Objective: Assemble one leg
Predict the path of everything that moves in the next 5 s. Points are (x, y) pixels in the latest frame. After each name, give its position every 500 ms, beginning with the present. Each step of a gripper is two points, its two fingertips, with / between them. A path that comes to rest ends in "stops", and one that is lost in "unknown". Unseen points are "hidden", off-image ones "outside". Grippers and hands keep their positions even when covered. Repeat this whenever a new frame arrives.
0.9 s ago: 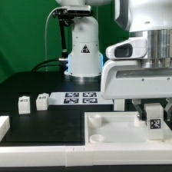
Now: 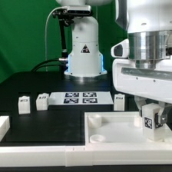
gripper: (147, 118)/(158, 121) (152, 117)/(155, 122) (149, 115)/(160, 125) (143, 116)/outside (138, 119)/outside (141, 119)/(168, 120) (147, 119)/(162, 120) (147, 118)/(159, 122) (154, 117)/(159, 122) (153, 116)/(160, 124) (144, 116)/(170, 123)

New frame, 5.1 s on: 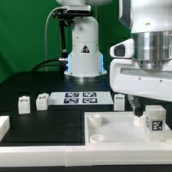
gripper: (141, 116)/(170, 123) (135, 118)/(170, 120) (136, 119)/(169, 120) (145, 119)/(160, 119) (147, 118)/(161, 121) (151, 117)/(156, 121) (151, 116)/(154, 122) (145, 114)/(163, 124) (140, 116)/(170, 121) (142, 117)/(170, 121) (146, 117)/(163, 120)

